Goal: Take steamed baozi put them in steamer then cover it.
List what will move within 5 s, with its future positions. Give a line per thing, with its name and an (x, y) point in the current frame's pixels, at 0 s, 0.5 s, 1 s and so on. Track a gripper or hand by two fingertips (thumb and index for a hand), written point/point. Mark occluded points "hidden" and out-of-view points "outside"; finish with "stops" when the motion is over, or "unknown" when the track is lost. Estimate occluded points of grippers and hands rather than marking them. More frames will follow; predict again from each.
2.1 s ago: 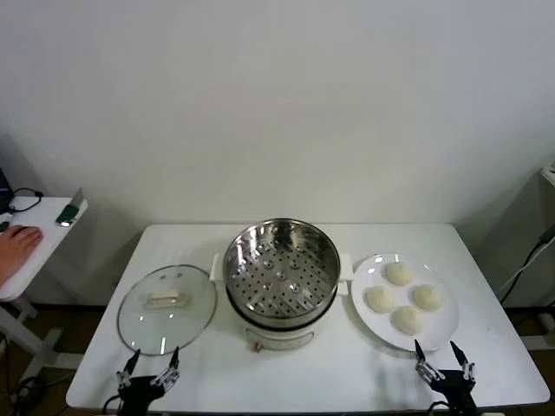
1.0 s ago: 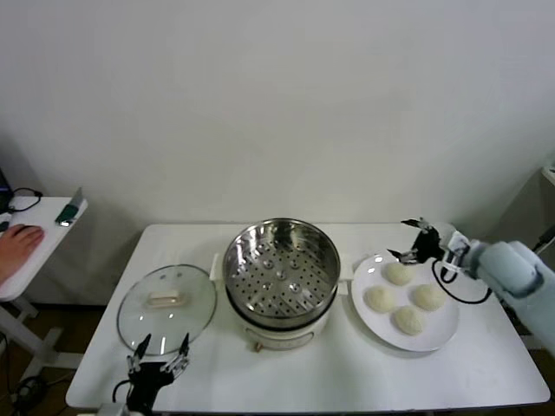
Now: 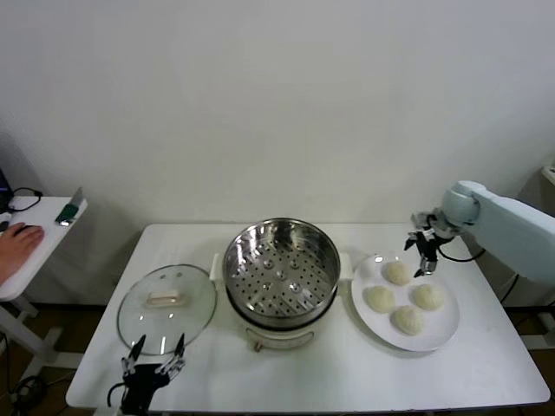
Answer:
white baozi: (398, 273) (396, 272) (395, 272) (393, 267) (380, 238) (322, 198) (284, 235) (283, 249) stops
robot's right gripper: (406, 253)/(414, 280) (403, 260)/(409, 286) (397, 260)/(403, 284) (397, 259)/(403, 281) (371, 206)/(383, 228) (288, 201)/(315, 215) (270, 238)/(299, 242) (273, 250)/(299, 253) (269, 249)/(298, 253) (278, 227)/(309, 239) (358, 220)/(378, 249)

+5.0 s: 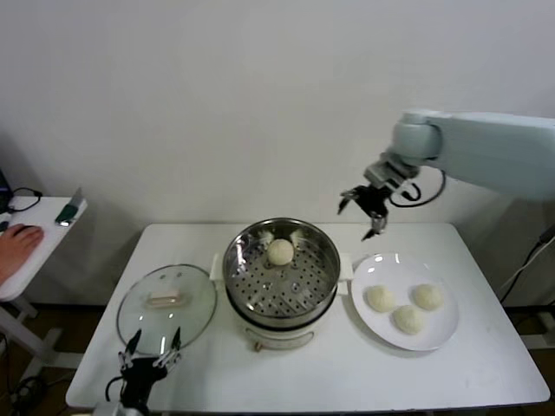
white baozi: (380, 299) (380, 299) (379, 298) (377, 297) (375, 287) (369, 240) (343, 230) (306, 246) (268, 262) (253, 269) (253, 272)
robot's right gripper: (358, 220)/(378, 249) (391, 259)/(402, 289) (390, 277)/(398, 307) (384, 285)/(389, 312) (379, 284)/(384, 306) (377, 232)/(383, 254) (307, 201)/(312, 227) (265, 234)/(268, 260) (262, 253)/(264, 278) (260, 254)/(262, 285) (280, 244)/(285, 276)

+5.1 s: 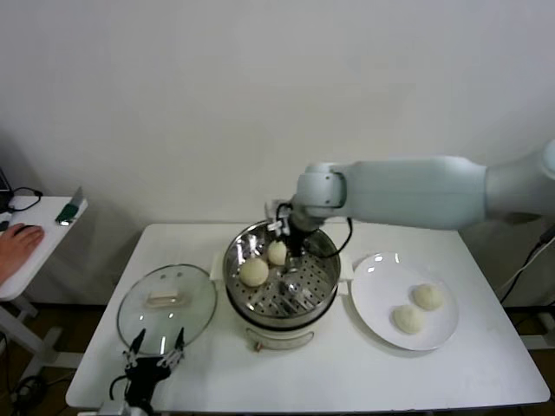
white baozi: (408, 320) (408, 320) (408, 320) (408, 320) (406, 319) (403, 310) (386, 281) (333, 284) (289, 291) (283, 302) (280, 301)
robot's right gripper: (292, 237)/(298, 270) (374, 239)/(385, 272) (411, 275)/(423, 308) (409, 295)/(420, 327) (407, 303)/(415, 334) (406, 303)/(415, 329) (377, 241)/(391, 266) (300, 242)/(328, 259) (277, 291)/(307, 298) (268, 298)/(301, 303) (286, 263)/(320, 277)

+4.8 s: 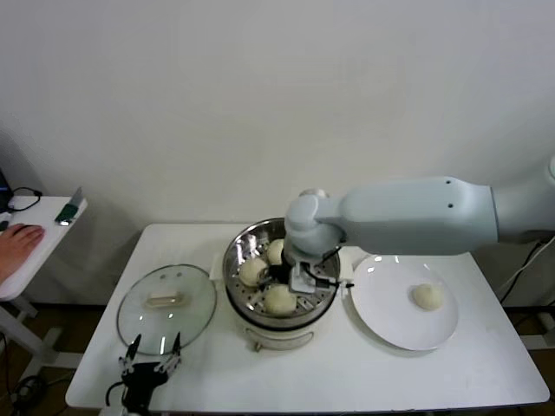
white baozi: (427, 296) (427, 296) (427, 296) (427, 296) (427, 296) (427, 287) (387, 237) (348, 240) (311, 259) (309, 269) (308, 275)
human hand: (2, 233)/(23, 224) (2, 233)/(23, 224) (2, 233)/(23, 225) (1, 234)/(22, 226) (1, 234)/(22, 226) (0, 234)/(15, 227) (0, 235)/(10, 227) (0, 235)/(12, 226) (0, 233)/(16, 225) outside outside
robot's left gripper: (139, 333)/(177, 331) (140, 329)/(178, 326) (135, 331)/(173, 328) (132, 335)/(171, 332) (132, 336)/(171, 333) (132, 336)/(170, 332) (132, 330)/(170, 328) stops
robot's right gripper: (267, 286)/(303, 294) (351, 226)/(377, 253) (425, 249)/(440, 280) (434, 272)/(444, 301) (428, 281)/(437, 310) (428, 281)/(434, 303) (389, 222)/(397, 246) (326, 219)/(332, 245) (315, 249)/(321, 274) (311, 261)/(318, 286) (310, 239)/(317, 272)

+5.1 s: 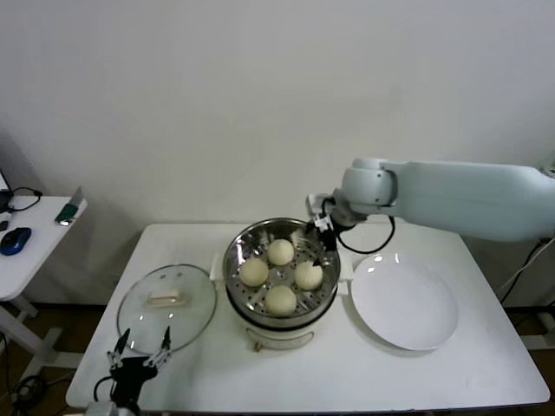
robot's left gripper: (128, 328)/(167, 325) (123, 315)/(163, 313) (122, 294)/(164, 296) (119, 293)/(161, 296) (106, 287)/(146, 300) (125, 295)/(143, 314) (145, 290)/(153, 309) (159, 281)/(164, 301) (155, 274)/(160, 293) (158, 278)/(160, 288) (156, 278)/(157, 280)
robot's right gripper: (311, 233)/(316, 266) (330, 163)/(314, 191) (407, 159)/(378, 178) (453, 242)/(420, 251) (455, 302)/(421, 305) (450, 317)/(415, 317) (449, 323)/(414, 322) (454, 327)/(418, 326) stops

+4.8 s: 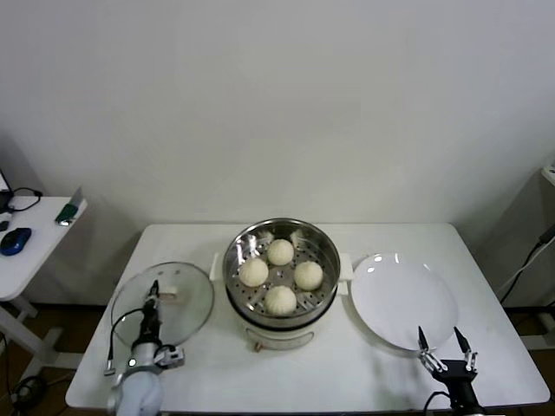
glass lid with white handle: (162, 306) (154, 294) (167, 262) (211, 251) (264, 257) (278, 264) (282, 267) stops
robot's left gripper: (157, 280)/(158, 283) (147, 269)/(148, 270) (134, 228)/(136, 230) (192, 218)/(194, 221) (251, 220)/(252, 223) (269, 227)/(270, 230) (275, 231)/(276, 233) (276, 234)/(276, 236) (278, 236)/(278, 238) (283, 237)/(283, 244) (290, 232)/(293, 255)

